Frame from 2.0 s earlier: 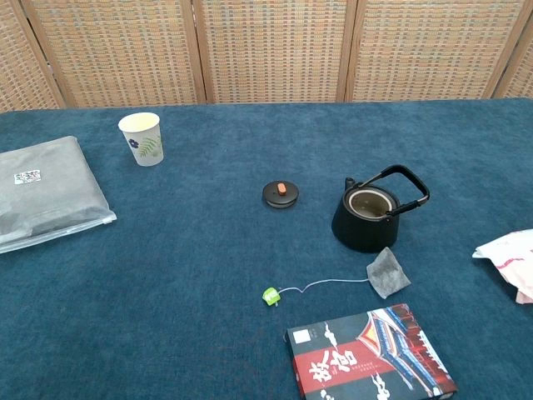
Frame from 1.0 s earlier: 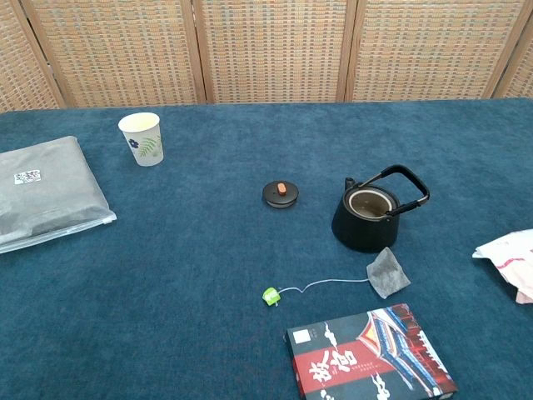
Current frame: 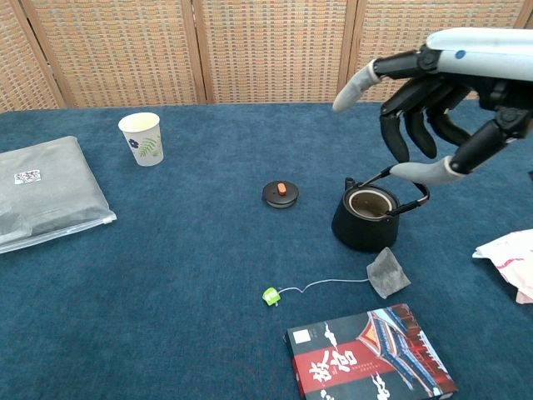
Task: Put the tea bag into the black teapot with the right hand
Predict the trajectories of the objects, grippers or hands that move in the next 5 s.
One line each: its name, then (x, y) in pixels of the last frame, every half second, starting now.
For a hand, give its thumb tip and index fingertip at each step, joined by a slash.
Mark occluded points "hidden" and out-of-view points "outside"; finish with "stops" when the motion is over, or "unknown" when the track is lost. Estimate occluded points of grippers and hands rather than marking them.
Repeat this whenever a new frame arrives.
right robot hand: (392, 171)/(336, 107) (332, 206)/(301, 173) (309, 250)/(284, 224) (301, 272)/(280, 248) (294, 287)/(275, 266) (286, 298)/(271, 278) (281, 300)/(267, 283) (281, 305)/(267, 289) (279, 307)/(270, 294) (275, 303)/(271, 294) (272, 300)/(271, 293)

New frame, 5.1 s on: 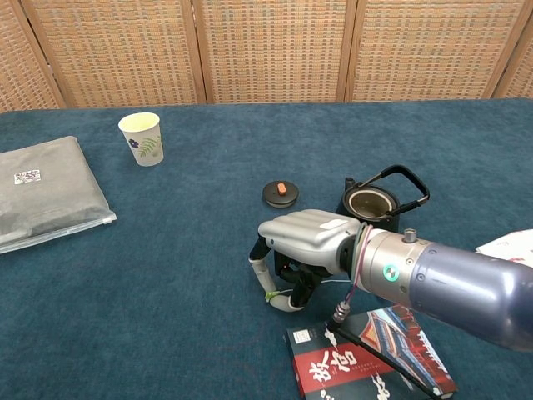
tea bag with green tag: (386, 273) (386, 273) (383, 265) (368, 242) (335, 179) (336, 180) (353, 173) (398, 186) (385, 195) (371, 202) (371, 202)
right robot hand: (272, 300)/(272, 293) (281, 257)/(283, 251) (314, 193)/(316, 186) (346, 141)/(349, 134) (375, 105)/(377, 98) (394, 91)/(396, 84) (410, 82)/(412, 75) (423, 78)/(426, 70) (413, 95)/(416, 88) (397, 127)/(401, 121) (377, 181)/(374, 171)

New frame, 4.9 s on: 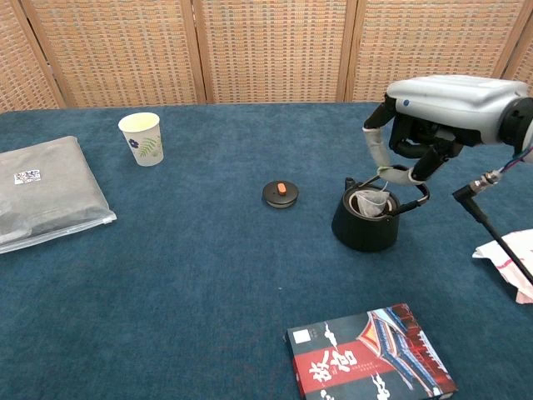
tea bag with green tag: (371, 202) (371, 202) (371, 202) (371, 202) (371, 203) (369, 206) (368, 213) stops
right robot hand: (381, 173)/(384, 166) (363, 214)/(336, 193) (373, 222)/(322, 174) (366, 193)/(339, 184) (383, 201)/(359, 197) (392, 212)/(369, 208) (386, 213)/(361, 207) (401, 170)/(371, 165) (458, 113)/(432, 96) (522, 81)/(502, 47) outside

